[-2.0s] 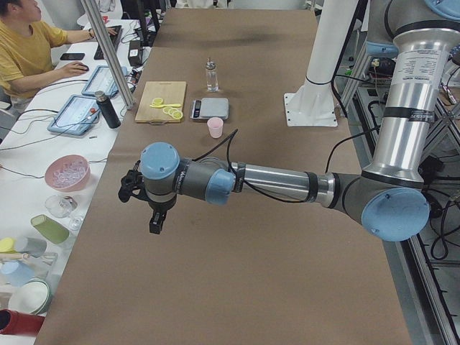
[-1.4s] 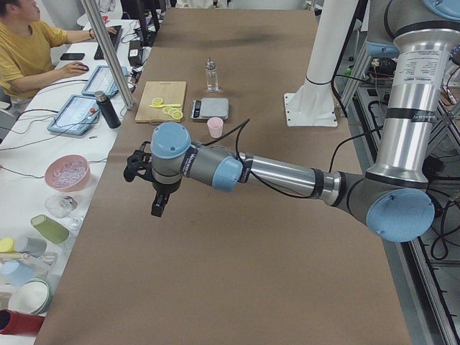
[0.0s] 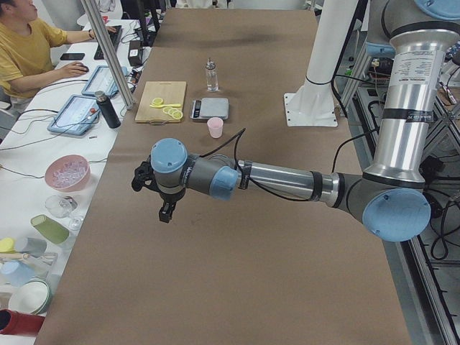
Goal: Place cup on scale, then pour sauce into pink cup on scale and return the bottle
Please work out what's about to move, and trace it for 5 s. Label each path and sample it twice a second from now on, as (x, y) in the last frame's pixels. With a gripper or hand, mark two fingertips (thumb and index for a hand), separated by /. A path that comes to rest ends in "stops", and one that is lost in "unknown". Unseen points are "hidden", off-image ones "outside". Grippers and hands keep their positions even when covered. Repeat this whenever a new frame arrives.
hand on the left: (80, 63)/(88, 68) (78, 62)/(85, 65) (75, 60)/(81, 63) (60, 60)/(65, 63) (38, 61)/(45, 64) (17, 61)/(24, 65) (14, 61)/(21, 65) (15, 60)/(22, 64) (19, 54)/(26, 59) (23, 48)/(29, 54) (25, 43)/(32, 50)
hand on the right: (109, 35)/(116, 31) (102, 36)/(108, 32) (95, 37)/(100, 33) (74, 45)/(76, 41) (47, 55)/(45, 53) (21, 66)/(14, 64) (14, 66)/(8, 65) (13, 64)/(7, 63) (17, 62)/(11, 62) (21, 60)/(16, 62) (24, 59)/(21, 61)
robot's left gripper: (169, 217)/(179, 194) (167, 202)/(175, 180) (183, 175)/(188, 156) (196, 150)/(200, 134) (208, 135)/(211, 121) (212, 131)/(215, 118) (210, 134)/(213, 121) (211, 135)/(214, 123) (214, 136)/(217, 124) (215, 136)/(217, 129) (216, 133)/(216, 133)

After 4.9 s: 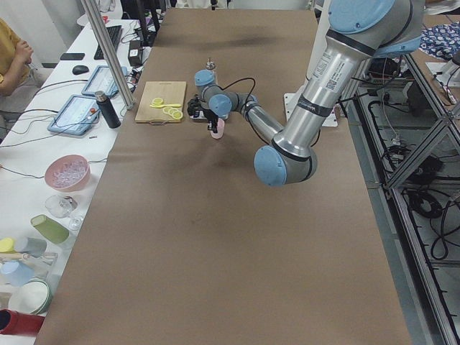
pink cup: (216, 128) (214, 122) (212, 115) (208, 103) (207, 95) (210, 97) stops
hand on the left: (26, 44)/(32, 50) (24, 41)/(31, 49) (22, 39)/(30, 47) (35, 62)/(42, 66) (45, 79)/(52, 80) stops
hand on the right: (24, 59)/(19, 61) (26, 59)/(27, 63) (28, 60)/(35, 64) (62, 42)/(68, 42) (87, 29)/(92, 26) (85, 28)/(92, 25) (83, 27)/(91, 25) (81, 27)/(89, 24) (79, 26)/(87, 23) (74, 25)/(81, 22) (33, 21)/(33, 18)
robot's left gripper: (216, 134)/(216, 133) (216, 130)/(216, 130) (211, 119)/(211, 118) (208, 103)/(208, 103) (205, 100)/(205, 99) (210, 102)/(210, 102) (213, 104)/(213, 103) (212, 104)/(213, 103) (208, 104)/(211, 95) (198, 108)/(202, 94) (184, 130)/(191, 115)
robot's right gripper: (213, 11)/(212, 5) (213, 12)/(212, 5) (213, 12)/(212, 6) (213, 12)/(212, 6) (213, 13)/(212, 7) (213, 17)/(210, 11) (212, 19)/(209, 13) (211, 19)/(208, 13) (211, 19)/(208, 13) (212, 19)/(209, 13) (217, 25)/(213, 19)

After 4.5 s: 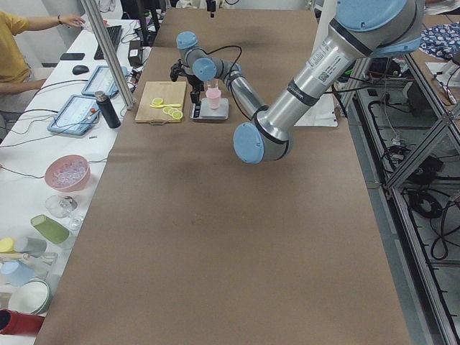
hand on the left: (45, 79)/(52, 80) (45, 79)/(52, 80) (45, 78)/(52, 79) (46, 72)/(53, 74) (47, 66)/(55, 69) (46, 70)/(54, 72) (46, 74)/(53, 76) (44, 71)/(52, 73) (40, 59)/(47, 62) (36, 48)/(43, 52) (27, 54)/(35, 60)
hand on the right: (77, 26)/(85, 22) (37, 21)/(37, 18) (10, 21)/(7, 19) (21, 33)/(26, 33) (32, 44)/(45, 48) (34, 46)/(46, 51) (36, 48)/(47, 53) (36, 52)/(46, 55) (41, 60)/(50, 63) (46, 68)/(54, 70) outside
robot's left gripper: (199, 106)/(203, 93) (185, 127)/(192, 112) (176, 161)/(184, 145) (172, 186)/(182, 168) (173, 197)/(182, 178) (173, 197)/(182, 178) (172, 197)/(181, 178) (172, 197)/(181, 178) (170, 196)/(180, 177) stops
robot's right gripper: (212, 19)/(209, 13) (217, 24)/(213, 18) (219, 37)/(215, 32) (221, 47)/(217, 41) (225, 53)/(219, 48) (227, 64)/(220, 57) (228, 69)/(221, 63) (230, 74)/(223, 67) (228, 75)/(221, 68) (226, 75)/(218, 68) (223, 76)/(216, 69)

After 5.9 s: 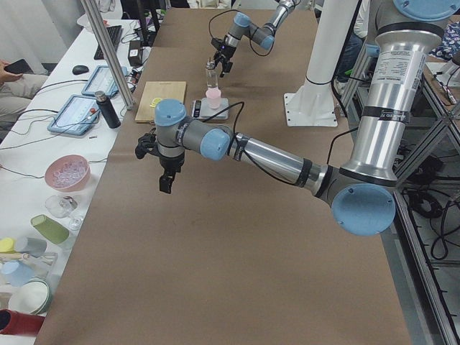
clear glass sauce bottle: (211, 76) (211, 76) (211, 76) (211, 76) (211, 76) (211, 76) (210, 75) (209, 75) (212, 72) (215, 68) (218, 64)
robot's right gripper: (220, 78)/(213, 71) (218, 79)/(211, 71) (216, 78)/(209, 70) (215, 78)/(208, 70) (213, 79)/(206, 71) (212, 79)/(206, 72) (210, 79)/(206, 73) (208, 77)/(204, 72) (208, 72)/(204, 66) (211, 67)/(207, 60) (217, 69)/(212, 60)

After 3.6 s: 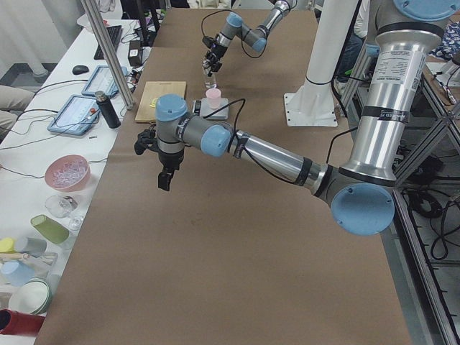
clear glass sauce bottle: (209, 75) (212, 71) (215, 67) (218, 63) (219, 64) (216, 64) (214, 65) stops
robot's left gripper: (166, 190)/(176, 171) (167, 191)/(176, 172) (167, 191)/(176, 172) (168, 192)/(177, 173) (168, 192)/(178, 173) (169, 193)/(179, 174) (170, 194)/(179, 174) (173, 198)/(181, 178) (178, 201)/(185, 181) (179, 204)/(186, 184) (179, 205)/(186, 185)
robot's right gripper: (208, 76)/(203, 71) (208, 71)/(204, 65) (213, 67)/(208, 60) (218, 69)/(213, 60) (218, 71)/(212, 61) (216, 71)/(211, 61) (215, 72)/(208, 63) (212, 70)/(204, 61) stops

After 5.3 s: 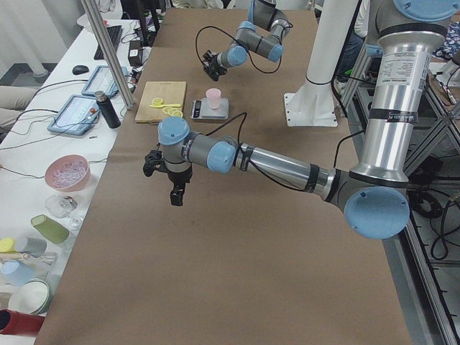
robot's right gripper: (212, 70)/(204, 62) (213, 71)/(205, 63) (213, 69)/(206, 61) (213, 68)/(205, 60) (213, 67)/(205, 59) (213, 67)/(206, 58) (214, 66)/(206, 58) (214, 67)/(206, 58) (212, 72)/(205, 63) (208, 79)/(202, 69) (202, 74)/(196, 65)

